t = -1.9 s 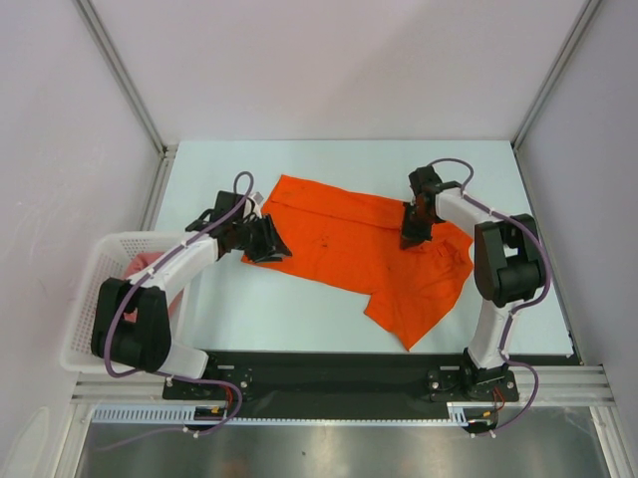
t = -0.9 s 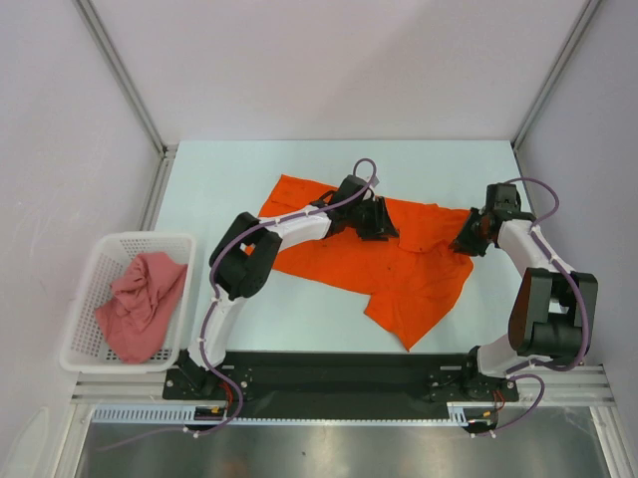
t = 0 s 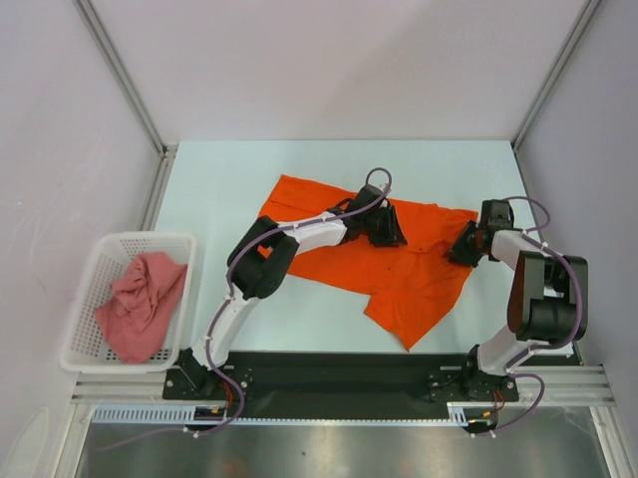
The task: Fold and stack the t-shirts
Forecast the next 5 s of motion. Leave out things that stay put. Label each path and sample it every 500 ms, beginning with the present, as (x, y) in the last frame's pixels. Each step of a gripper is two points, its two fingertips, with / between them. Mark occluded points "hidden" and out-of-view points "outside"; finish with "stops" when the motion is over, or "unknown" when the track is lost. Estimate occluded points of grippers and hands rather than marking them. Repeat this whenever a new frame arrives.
robot's left gripper: (400, 245)/(406, 243) (403, 244)/(404, 244) (404, 242)/(404, 242) (404, 241)/(404, 241) (404, 242)/(404, 242) (404, 243)/(404, 243) (399, 244)/(399, 244) (398, 244)/(398, 244) (358, 225)/(368, 224) (304, 183)/(313, 178) (294, 189)/(299, 183)
robot's right gripper: (445, 255)/(450, 259) (444, 252)/(450, 256) (447, 252)/(447, 252) (452, 251)/(452, 251) (449, 252)/(451, 254) (456, 246)/(456, 246) (455, 257)/(455, 257) (453, 264)/(454, 266) (466, 232)/(482, 246) (467, 210)/(485, 224) (467, 213)/(476, 221)

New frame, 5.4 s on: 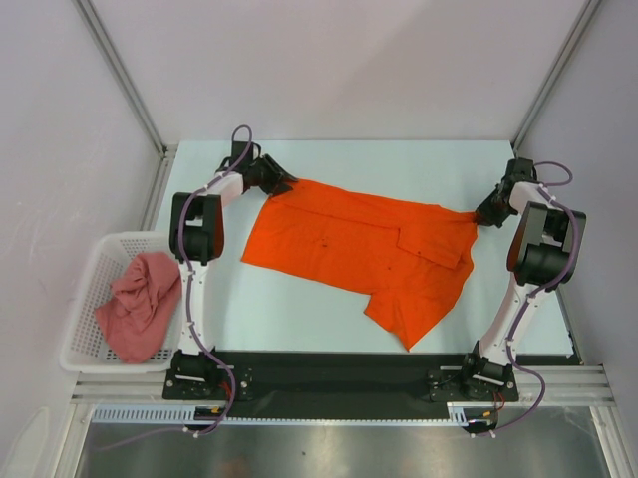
orange t-shirt: (371, 250) (372, 250) (372, 250) (372, 250) (372, 250) (372, 250) (372, 250) (372, 250) (372, 250) (373, 249) (371, 230)
robot's left gripper: (291, 188)/(296, 181) (278, 180)/(287, 171) (256, 229)/(269, 224) (244, 257)/(255, 250) (240, 262)/(249, 255) (242, 260)/(242, 259) (242, 259)/(242, 259) (244, 260)/(244, 260) (243, 257)/(243, 257) (241, 253)/(241, 253) (250, 221)/(250, 221)
robot's right gripper: (478, 223)/(478, 223) (482, 218)/(499, 231) (455, 229)/(478, 241) (419, 284)/(441, 297) (422, 288)/(442, 301) (426, 295)/(443, 308) (426, 321)/(433, 328) (424, 320)/(431, 327) (431, 325)/(431, 325) (446, 307)/(446, 307) (459, 254)/(459, 254)

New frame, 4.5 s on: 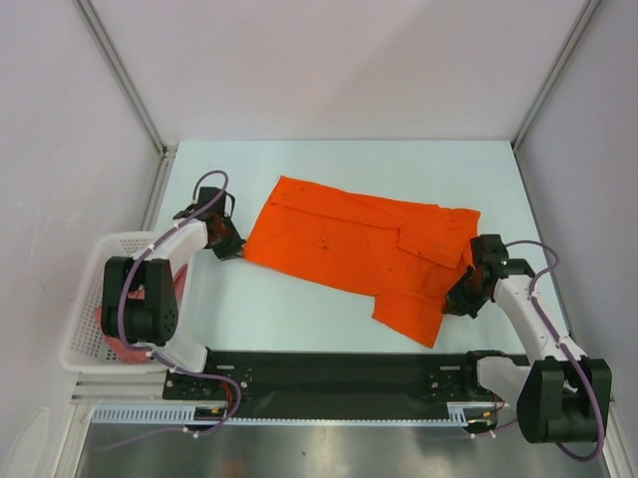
orange t-shirt: (373, 250) (371, 231) stops
robot's left gripper: (241, 254)/(241, 254) (249, 221)/(249, 221) (259, 206)/(259, 206) (264, 201)/(264, 201) (252, 193)/(261, 188) (278, 207)/(284, 205) (276, 220)/(280, 219) stops
robot's right gripper: (445, 310)/(445, 310) (458, 256)/(458, 256) (460, 239)/(460, 239) (459, 240)/(459, 240) (464, 227)/(469, 231) (386, 214)/(395, 217) (378, 235)/(378, 235) (385, 237)/(385, 237) (390, 231)/(390, 231) (391, 226)/(391, 226) (427, 214)/(444, 222)

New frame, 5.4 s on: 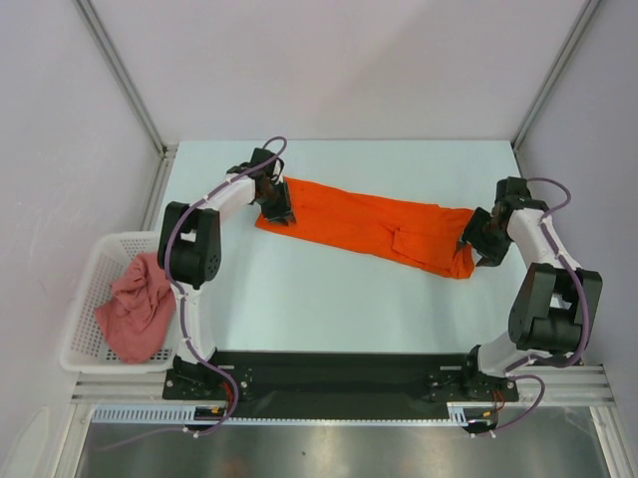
robot's left gripper: (288, 223)/(294, 221) (290, 224)/(296, 222) (290, 224)/(296, 222) (290, 225)/(295, 223) (288, 226)/(294, 224) (287, 226)/(292, 224) (278, 223)/(284, 221) (276, 225)/(281, 223) (274, 225)/(279, 223) (263, 233)/(273, 229) (250, 230)/(267, 222)
robot's right gripper: (457, 251)/(476, 263) (452, 246)/(465, 255) (453, 242)/(459, 247) (456, 237)/(456, 237) (459, 234)/(459, 234) (468, 229)/(485, 239) (465, 273)/(473, 278) (463, 272)/(472, 277) (477, 278)/(477, 278) (474, 270)/(483, 276) (455, 251)/(472, 274)

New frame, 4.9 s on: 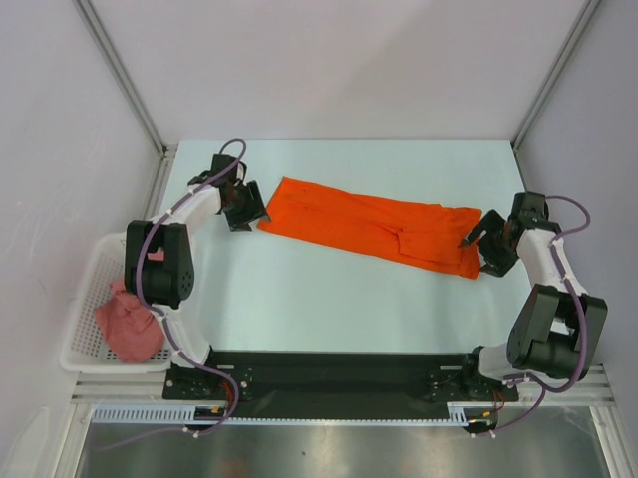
orange t-shirt: (374, 227) (374, 227) (375, 227) (368, 227) (367, 235) (359, 238) (359, 238) (360, 238) (354, 245) stops
robot's left gripper: (251, 229)/(268, 221) (252, 230)/(266, 222) (259, 229)/(259, 229) (267, 277)/(267, 277) (302, 327)/(303, 327) (293, 271)/(315, 275) (266, 274)/(288, 273) (278, 285)/(278, 285) (287, 311)/(287, 311) (314, 323)/(314, 323) (297, 326)/(311, 323)
robot's right gripper: (460, 247)/(480, 268) (452, 262)/(463, 285) (465, 265)/(467, 270) (466, 222)/(467, 224) (438, 184)/(439, 186) (434, 182)/(441, 190) (431, 187)/(442, 202) (430, 185)/(435, 191) (407, 166)/(409, 168) (379, 156)/(381, 160) (400, 172)/(411, 187)

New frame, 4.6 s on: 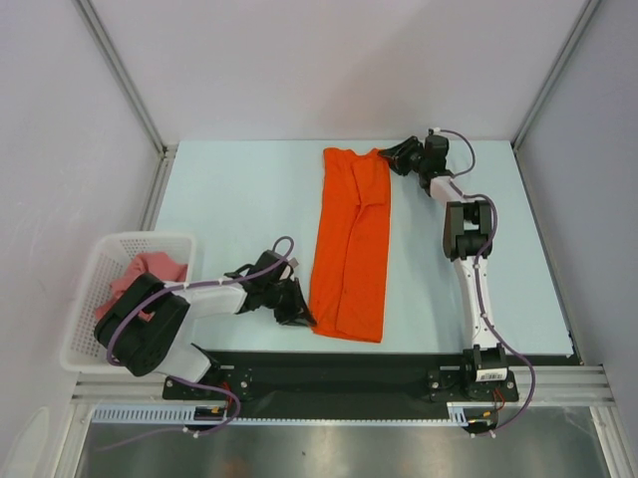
orange t-shirt: (352, 246) (352, 246) (352, 246) (352, 246) (352, 246) (353, 246) (355, 246) (356, 241) (357, 217) (357, 209) (357, 207)
robot's left gripper: (314, 323)/(315, 323) (296, 323)/(311, 319) (300, 313)/(312, 312) (298, 318)/(310, 317) (291, 318)/(308, 317) (300, 325)/(314, 323) (313, 327)/(322, 324) (320, 328)/(320, 328) (330, 245)/(330, 245) (328, 216)/(328, 216) (327, 212)/(327, 212)
robot's right gripper: (379, 155)/(382, 160) (406, 177)/(419, 192) (396, 274)/(412, 284) (374, 327)/(386, 332) (376, 336)/(376, 336) (386, 337)/(386, 337) (390, 336)/(390, 336) (392, 328)/(392, 328) (393, 250)/(393, 250) (393, 219)/(393, 219) (391, 216)/(391, 216)

